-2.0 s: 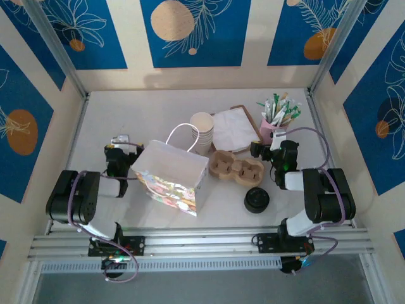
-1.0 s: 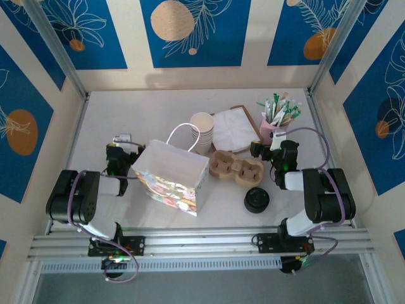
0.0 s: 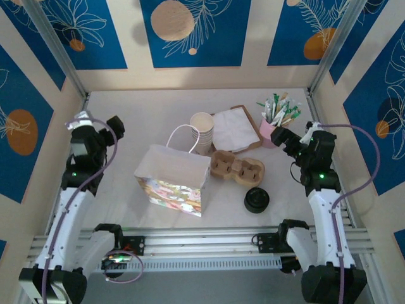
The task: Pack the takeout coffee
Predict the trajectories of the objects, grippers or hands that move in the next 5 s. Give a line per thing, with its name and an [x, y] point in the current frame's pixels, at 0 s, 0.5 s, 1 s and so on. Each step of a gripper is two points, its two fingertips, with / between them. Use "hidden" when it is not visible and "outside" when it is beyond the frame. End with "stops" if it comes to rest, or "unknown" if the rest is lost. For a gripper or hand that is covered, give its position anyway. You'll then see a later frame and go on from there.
paper coffee cup: [202, 126] [202, 126] [202, 126] [202, 126] [202, 126] [202, 126] [201, 125] [201, 125] [206, 114] [228, 105] [237, 156]
robot's left gripper: [91, 131]/[113, 119] [104, 135]/[126, 127] [109, 137]/[130, 129] [111, 137]/[132, 130] [111, 137]/[132, 130] [111, 137]/[132, 130] [112, 138]/[132, 130] [112, 138]/[132, 130] [111, 138]/[132, 130] [112, 138]/[132, 130] [113, 141]/[133, 133]
robot's right gripper: [276, 130]/[294, 141] [259, 130]/[266, 135] [223, 128]/[229, 131] [216, 123]/[222, 127] [211, 121]/[216, 124] [210, 122]/[216, 125] [212, 123]/[214, 125] [213, 122]/[214, 123] [220, 113]/[220, 113] [244, 107]/[244, 108] [252, 154]/[253, 155]

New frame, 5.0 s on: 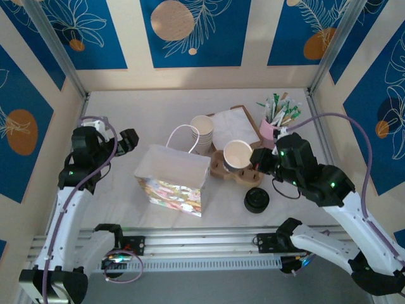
paper coffee cup: [237, 156] [236, 170] [234, 184] [232, 198] [232, 199] [232, 199] [231, 200] stops
robot's right gripper: [252, 154]/[252, 154] [247, 186]/[248, 187] [241, 191]/[242, 191] [242, 192]/[246, 192] [249, 187]/[263, 190] [251, 186]/[269, 193] [250, 191]/[269, 198] [250, 192]/[269, 199] [251, 193]/[267, 198] [254, 191]/[269, 197] [260, 192]/[276, 199]

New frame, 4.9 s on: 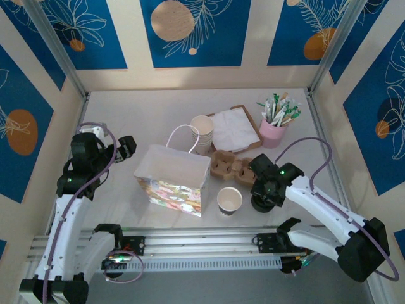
black cup lid: [264, 198] [268, 199] [267, 195] [266, 192] [268, 188] [270, 184] [251, 188] [235, 193] [231, 194] stops
robot's right gripper: [259, 191]/[274, 198] [263, 192]/[279, 199] [265, 187]/[278, 196] [267, 183]/[278, 194] [268, 187]/[280, 198] [269, 182]/[282, 191] [241, 179]/[256, 182] [229, 193]/[245, 193] [225, 193]/[240, 193] stops

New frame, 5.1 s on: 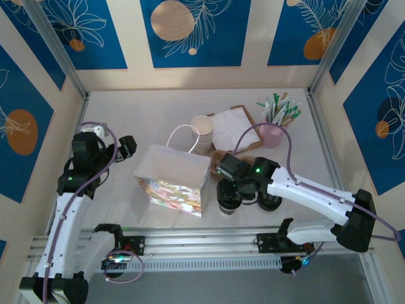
paper coffee cup: [230, 201] [230, 201] [232, 201] [234, 202] [234, 203] [234, 203] [239, 202] [249, 201] [254, 200] stops
black cup lid: [229, 194] [230, 196] [233, 197] [235, 199] [235, 199] [234, 199] [240, 199] [250, 197] [255, 197] stops
robot's right gripper: [223, 194]/[239, 194] [223, 195]/[239, 194] [226, 195]/[242, 194] [228, 197]/[244, 195] [228, 197]/[245, 197] [229, 197]/[245, 199] [232, 195]/[248, 199] [247, 191]/[264, 198] [251, 192]/[270, 199] [247, 188]/[266, 193] [243, 174]/[257, 171]

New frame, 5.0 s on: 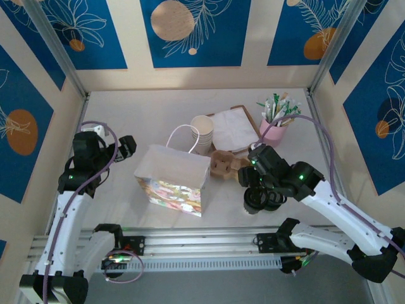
robot's right gripper: [243, 174]/[258, 171] [237, 159]/[251, 160] [231, 163]/[246, 166] [228, 163]/[244, 166] [220, 155]/[233, 146] [234, 171]/[236, 159] [237, 175]/[237, 163] [237, 172]/[238, 160] [236, 169]/[237, 158] [235, 171]/[236, 161] [236, 170]/[236, 162]

